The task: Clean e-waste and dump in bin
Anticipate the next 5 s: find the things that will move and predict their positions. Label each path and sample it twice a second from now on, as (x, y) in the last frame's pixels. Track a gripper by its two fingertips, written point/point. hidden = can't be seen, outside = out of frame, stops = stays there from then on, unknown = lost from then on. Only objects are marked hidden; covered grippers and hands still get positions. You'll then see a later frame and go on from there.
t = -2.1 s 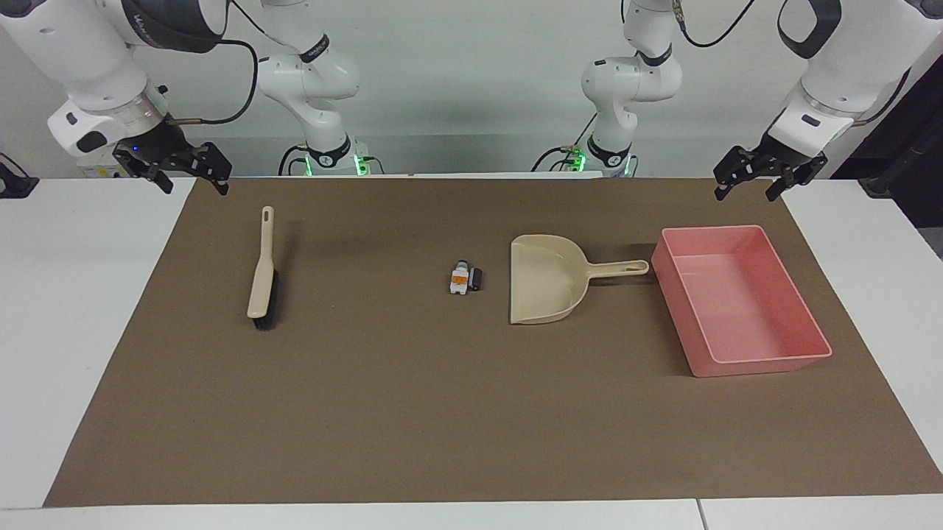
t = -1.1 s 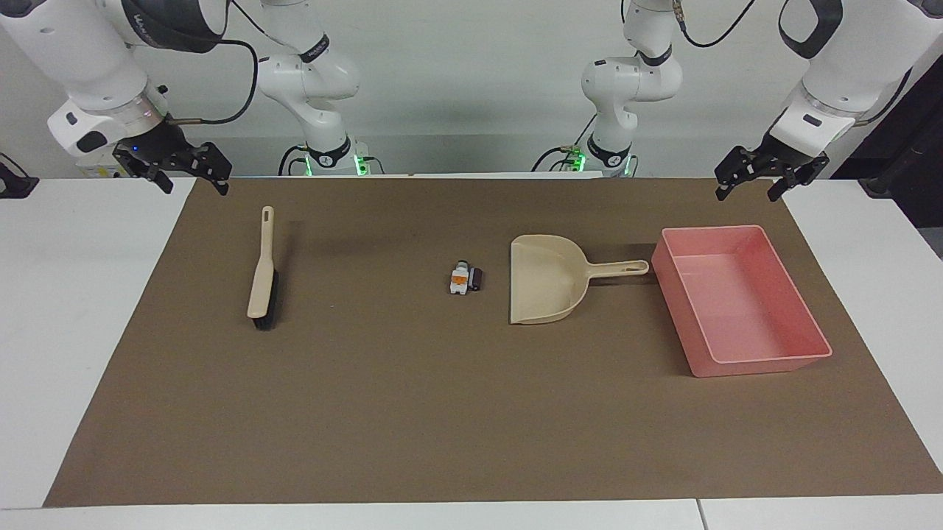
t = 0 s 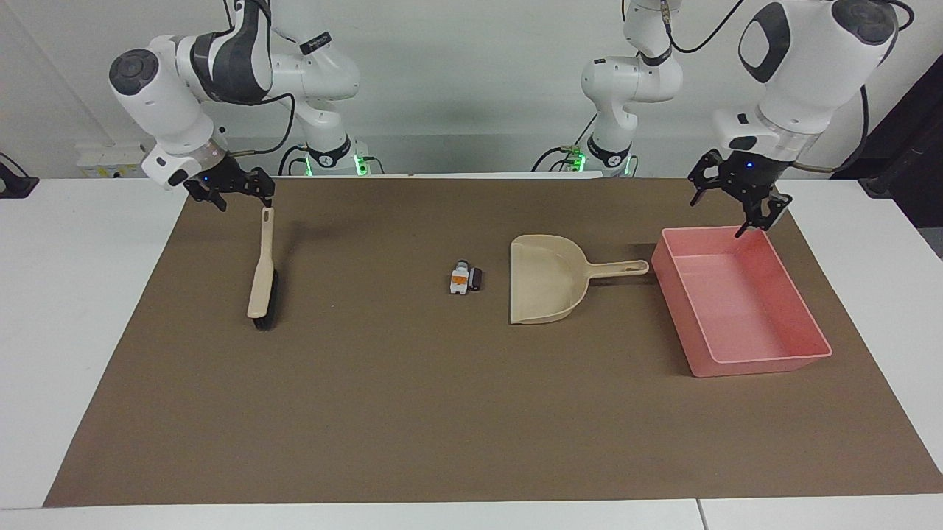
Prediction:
beige hand brush with black bristles: (264, 275) (264, 275) (264, 275) (264, 275) (264, 275) (262, 274) (272, 267) (318, 257) (364, 258) (394, 263) (414, 265)
beige dustpan: (556, 277) (556, 277) (556, 277) (556, 277) (555, 277) (554, 281) (561, 274) (542, 266) stops
robot's left gripper: (698, 204)/(740, 233) (643, 225)/(665, 258) (612, 249)/(626, 281) (602, 258)/(614, 288) (596, 265)/(604, 285) (597, 269)/(602, 280) (606, 260)/(610, 272) (583, 251)/(586, 263) stops
robot's right gripper: (225, 209)/(267, 206) (237, 239)/(274, 236) (243, 242)/(277, 239) (247, 242)/(276, 239) (252, 242)/(273, 240) (260, 242)/(271, 241) (265, 230)/(276, 228) (309, 218)/(320, 217) (353, 218)/(364, 217) (385, 227)/(395, 226) (406, 230)/(417, 229)

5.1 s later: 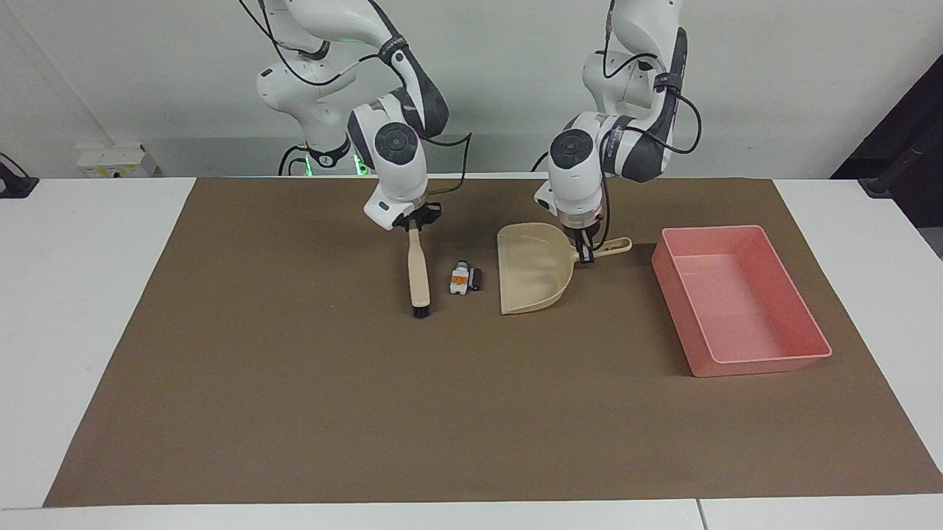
beige hand brush with black bristles: (417, 265) (436, 264) (465, 265) (489, 263) (502, 261) (509, 259) (488, 252) (431, 247) (329, 256) (255, 257) (261, 266)
beige dustpan: (541, 265) (542, 265) (542, 265) (543, 265) (545, 266) (548, 270) (550, 273) (558, 275) (606, 272) (697, 265) (747, 267)
white and orange electrical switch: (460, 278) (460, 278) (477, 278) (501, 276) (516, 277) (523, 280) (525, 284) (534, 286) (582, 284) (677, 277) (728, 280)
small black electronic component: (476, 278) (476, 278) (492, 277) (517, 275) (534, 275) (542, 279) (540, 283) (555, 286) (613, 283) (710, 274) (757, 271)
robot's left gripper: (584, 253)/(586, 264) (584, 253)/(587, 264) (585, 253)/(587, 264) (585, 253)/(588, 264) (588, 254)/(590, 265) (590, 258)/(592, 269) (592, 263)/(595, 274) (598, 267)/(601, 279) (647, 261)/(651, 273) (751, 249)/(760, 262) (821, 238)/(833, 250)
robot's right gripper: (409, 230)/(419, 229) (430, 232)/(440, 231) (460, 237)/(470, 237) (484, 232)/(494, 232) (504, 229)/(514, 230) (509, 226)/(520, 227) (493, 219)/(504, 219) (430, 208)/(441, 208) (324, 215)/(336, 214) (250, 216)/(261, 215) (257, 228)/(268, 226)

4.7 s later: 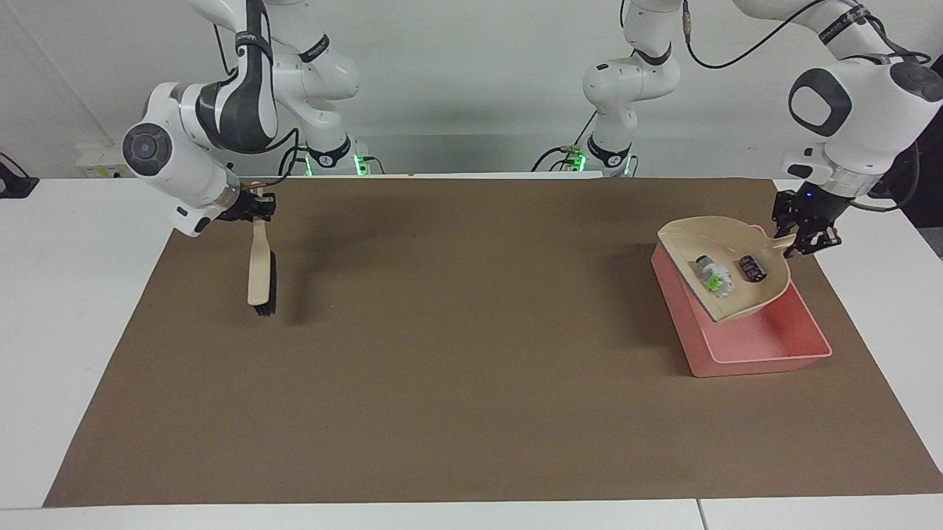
beige dustpan: (729, 264) (760, 270) (774, 270) (771, 257) (717, 249) (599, 267) (561, 278) (552, 281) stops
white and orange electrical switch: (713, 275) (738, 283) (727, 308) (706, 328) stops
small black electronic component: (751, 268) (760, 273) (741, 294) (735, 315) (766, 320) stops
robot's left gripper: (783, 243)/(793, 255) (834, 241)/(844, 253) (835, 245)/(843, 258) (853, 219)/(864, 232) (776, 223)/(783, 237) (644, 255)/(647, 268) (604, 269)/(606, 281) (592, 273)/(594, 286) (599, 255)/(611, 285) (648, 239)/(687, 259) (687, 229)/(735, 235)
robot's right gripper: (255, 220)/(267, 219) (258, 234)/(269, 233) (258, 238)/(269, 237) (259, 238)/(270, 237) (251, 238)/(277, 237) (238, 239)/(277, 237) (216, 236)/(262, 233) (191, 212)/(244, 209) (178, 183)/(234, 181) (155, 180)/(213, 180) (157, 184)/(215, 183)

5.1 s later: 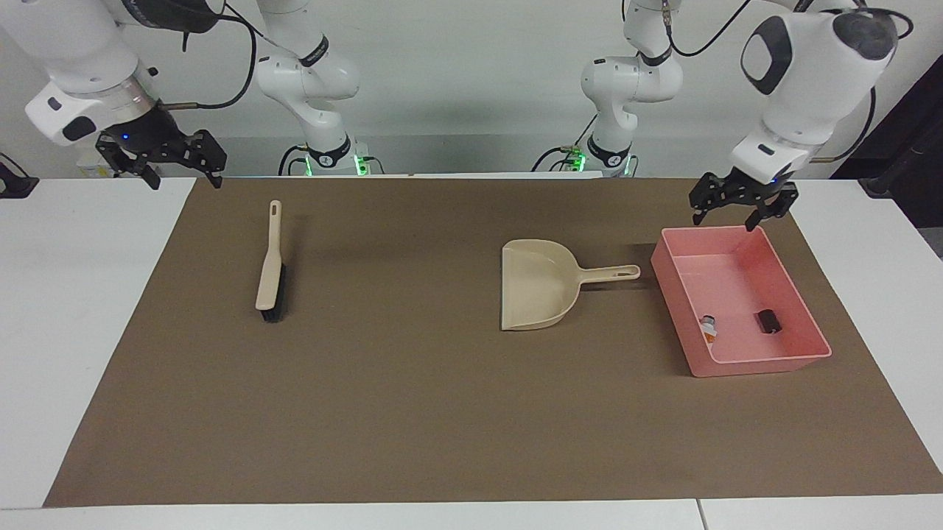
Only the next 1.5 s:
robot's left gripper: (700, 222)/(748, 227) (737, 195)/(786, 197) stops

